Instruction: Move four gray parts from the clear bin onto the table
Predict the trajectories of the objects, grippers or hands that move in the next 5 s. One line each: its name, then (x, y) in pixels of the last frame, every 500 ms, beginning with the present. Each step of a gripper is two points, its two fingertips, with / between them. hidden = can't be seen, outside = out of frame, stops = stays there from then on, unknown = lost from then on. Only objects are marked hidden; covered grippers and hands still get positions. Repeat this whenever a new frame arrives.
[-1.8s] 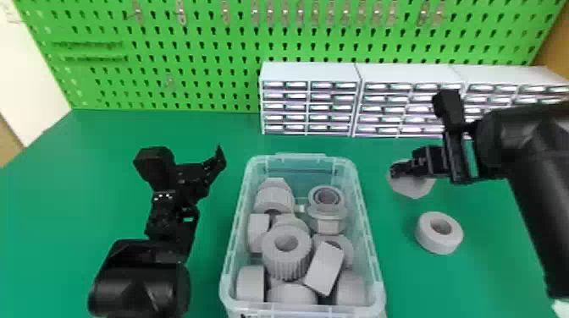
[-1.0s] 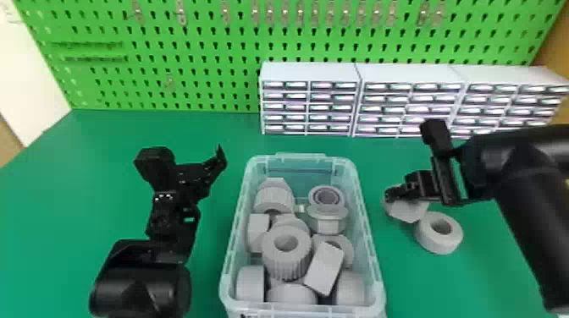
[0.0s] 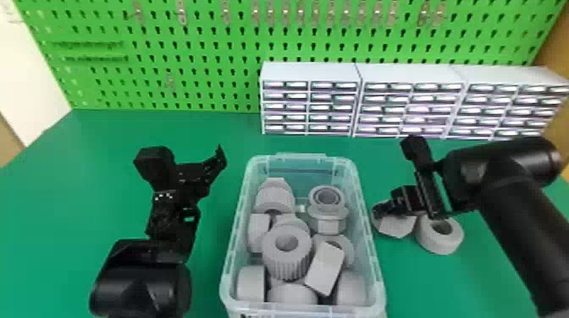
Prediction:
robot's right gripper: (375, 213)/(383, 213) (375, 218)/(382, 218) (375, 223)/(383, 222) (370, 223)/(390, 221) (372, 210)/(392, 208) (370, 180)/(392, 178) (356, 165)/(377, 161) (338, 165)/(358, 159) (322, 169)/(341, 162) (316, 182)/(335, 174) (311, 191)/(329, 182)

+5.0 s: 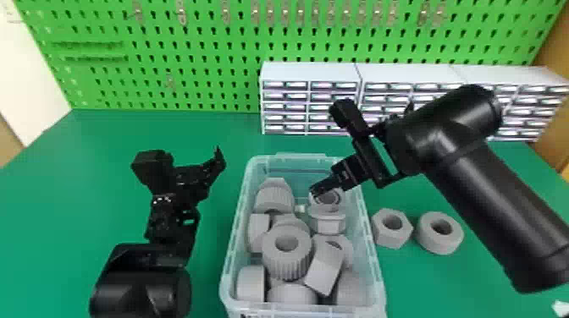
gray flange nut: (327, 219) (327, 219) (327, 219) (329, 219) (331, 221) (330, 219) (326, 207) (322, 196) (325, 186) (361, 181) (396, 175)
robot's right gripper: (311, 191)/(329, 182) (309, 204)/(327, 194) (309, 215)/(330, 202) (309, 223)/(331, 210) (307, 230)/(324, 219) (313, 228)/(320, 224) (309, 223)/(316, 219) (300, 211)/(307, 207) (302, 189)/(309, 185) (324, 168)/(331, 165) (367, 167)/(375, 165)

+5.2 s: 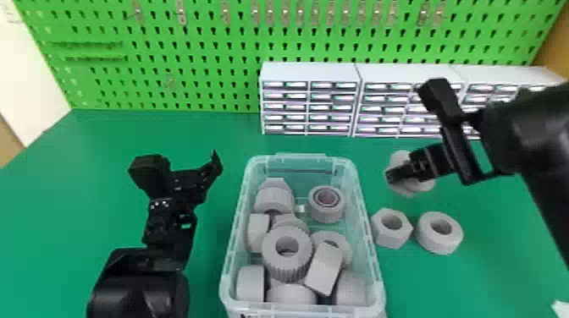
gray flange nut: (410, 173) (434, 197) (449, 226) (461, 255) (471, 274) (476, 281) (472, 279) stops
robot's right gripper: (387, 177)/(396, 174) (409, 198)/(418, 196) (429, 227)/(438, 226) (435, 258)/(445, 256) (445, 277)/(455, 276) (449, 287)/(461, 286) (439, 283)/(465, 279) (429, 243)/(455, 237) (409, 206)/(433, 197) (394, 182)/(418, 174) (380, 173)/(403, 166)

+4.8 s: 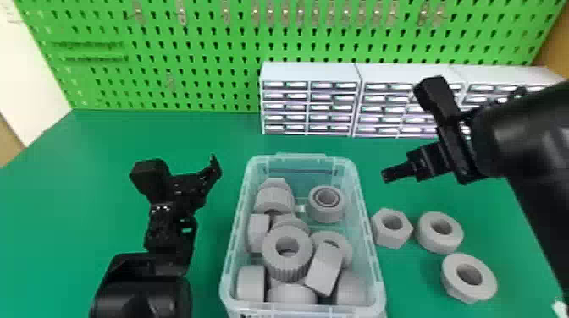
robot's right gripper: (385, 176)/(409, 169) (371, 170)/(393, 163) (354, 164)/(375, 155) (335, 169)/(355, 159) (316, 188)/(335, 176) (314, 205)/(332, 192) (319, 222)/(336, 209) (326, 231)/(343, 217) (331, 238)/(348, 223) (336, 242)/(352, 227) (339, 242)/(356, 227)

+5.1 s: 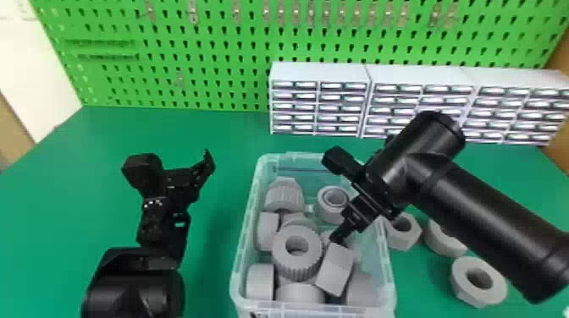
robot's left gripper: (164, 156)/(209, 150) (164, 153)/(209, 147) (163, 148)/(208, 142) (164, 143)/(209, 137) (164, 141)/(210, 135) (163, 138)/(209, 132) (165, 137)/(211, 132) (165, 136)/(210, 131) (164, 134)/(209, 129) (163, 131)/(209, 126) (162, 129)/(208, 124)
robot's right gripper: (341, 239)/(358, 225) (344, 233)/(362, 219) (339, 242)/(355, 228) (336, 238)/(352, 223) (335, 228)/(351, 211) (330, 241)/(346, 222) (332, 243)/(347, 223) (325, 236)/(340, 215) (310, 233)/(325, 210) (322, 243)/(336, 219) (323, 249)/(337, 225)

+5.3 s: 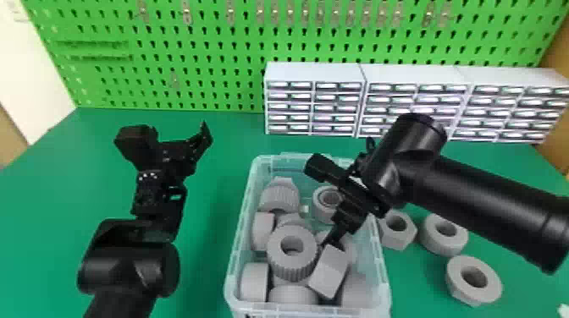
gray ribbed gear: (336, 251) (340, 252) (340, 253) (338, 248) (337, 242) (337, 235) (337, 226) (336, 213) (334, 198) (331, 187) (337, 171)
robot's right gripper: (328, 250)/(342, 227) (336, 252)/(347, 235) (341, 247)/(346, 239) (343, 239)/(347, 233) (343, 230)/(347, 224) (344, 221)/(349, 215) (345, 213)/(350, 208) (346, 197)/(351, 191) (343, 183)/(348, 178) (336, 173)/(342, 168) (341, 157)/(347, 152)

